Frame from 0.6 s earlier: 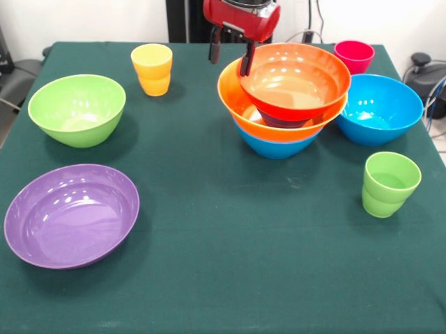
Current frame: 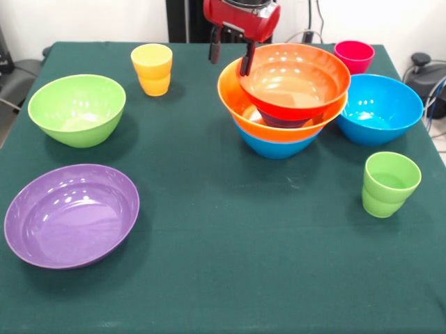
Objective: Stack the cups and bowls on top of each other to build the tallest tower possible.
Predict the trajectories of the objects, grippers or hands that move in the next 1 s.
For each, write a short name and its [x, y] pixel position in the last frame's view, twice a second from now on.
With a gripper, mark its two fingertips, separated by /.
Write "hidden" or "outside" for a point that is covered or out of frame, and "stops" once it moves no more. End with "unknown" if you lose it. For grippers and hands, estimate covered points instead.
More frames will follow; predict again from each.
shallow orange bowl: [293, 81] [292, 81] [283, 81]
red robot gripper: [213, 62]/[244, 74] [211, 62]/[241, 74] [201, 62]/[231, 74]

